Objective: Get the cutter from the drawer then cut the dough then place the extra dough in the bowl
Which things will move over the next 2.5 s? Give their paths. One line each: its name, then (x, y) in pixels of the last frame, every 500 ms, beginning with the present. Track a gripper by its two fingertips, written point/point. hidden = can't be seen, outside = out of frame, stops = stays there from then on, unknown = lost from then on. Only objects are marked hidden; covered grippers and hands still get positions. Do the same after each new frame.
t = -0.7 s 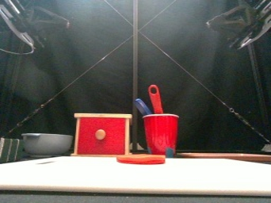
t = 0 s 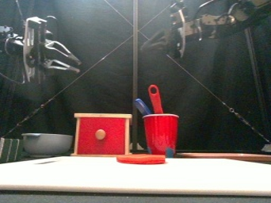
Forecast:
robot's left gripper: (74, 80)/(79, 60) (81, 119)/(96, 103) (87, 132)/(104, 118) (89, 132)/(100, 123) (88, 138)/(105, 125) (88, 136)/(103, 124)
robot's right gripper: (133, 57)/(134, 57) (110, 102)/(110, 102) (113, 114)/(113, 114) stops

